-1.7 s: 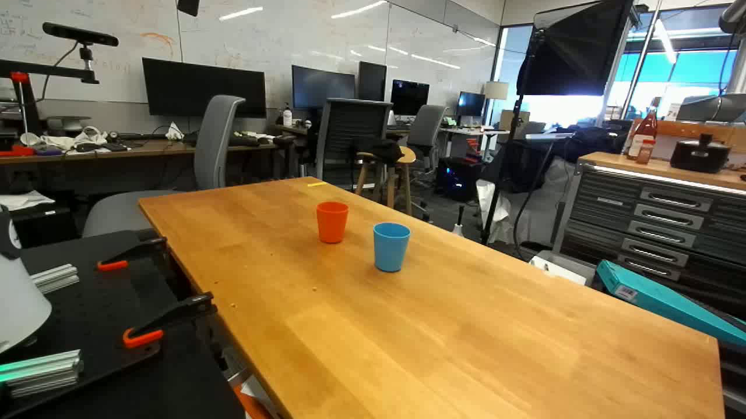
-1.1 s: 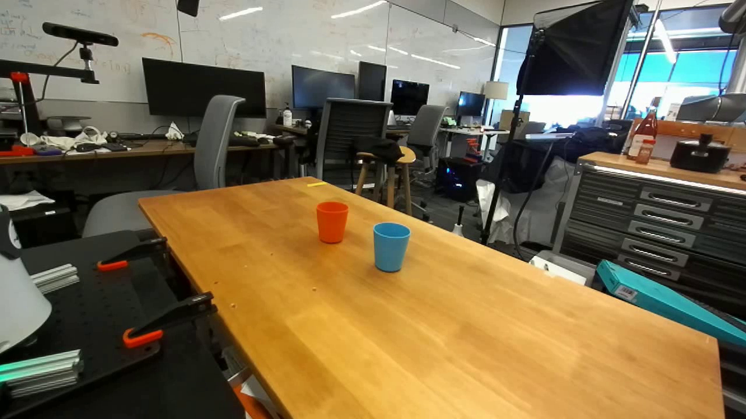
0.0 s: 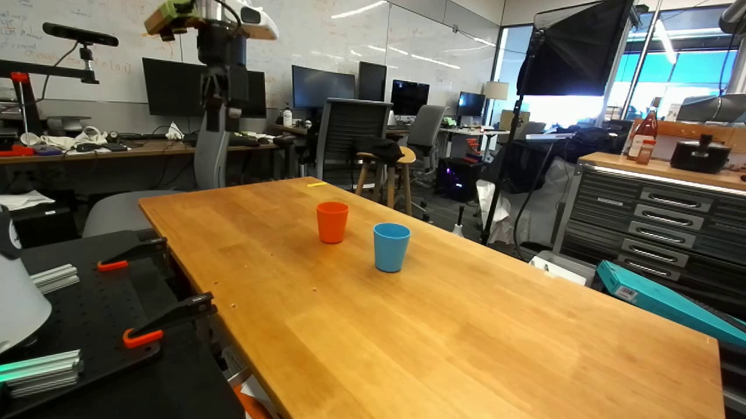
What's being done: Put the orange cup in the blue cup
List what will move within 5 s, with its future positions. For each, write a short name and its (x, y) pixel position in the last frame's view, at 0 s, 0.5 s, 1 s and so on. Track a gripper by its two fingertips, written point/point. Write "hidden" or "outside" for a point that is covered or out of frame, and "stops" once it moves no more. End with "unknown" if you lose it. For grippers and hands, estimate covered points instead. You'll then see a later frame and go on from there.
orange cup: (332, 222) (332, 222) (332, 222) (332, 222) (332, 222) (332, 222) (331, 222) (328, 218) (338, 209) (367, 194) (390, 187)
gripper: (233, 132)/(214, 132) (261, 166)/(243, 163) (294, 175)/(277, 172) (327, 189)/(310, 186) (327, 198)/(312, 194) (326, 208)/(312, 203) (326, 217)/(320, 214) (323, 218)/(322, 218) (330, 206)/(330, 206) (365, 194)/(364, 194) (387, 184)/(386, 184)

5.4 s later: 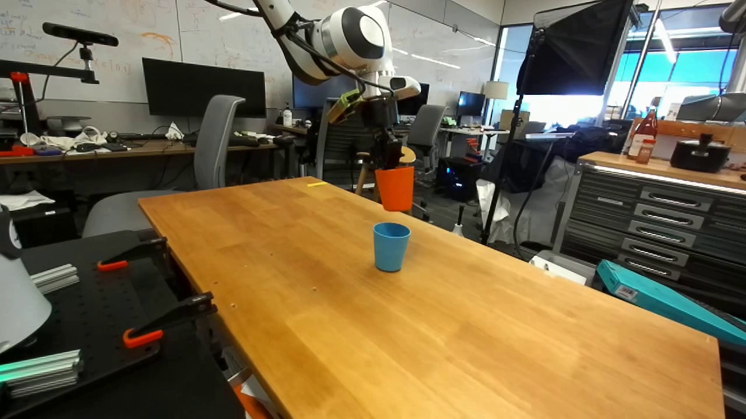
orange cup: (395, 189) (392, 195) (389, 201) (387, 205) (386, 212) (385, 220) (393, 236) stops
gripper: (391, 188)/(391, 188) (391, 195)/(391, 195) (385, 201)/(384, 202) (383, 205)/(382, 205) (381, 210)/(380, 210) (380, 214)/(378, 214) (381, 209)/(371, 208) (363, 189)/(350, 187) (337, 170)/(319, 167) (334, 159)/(313, 155) (335, 148)/(313, 145)

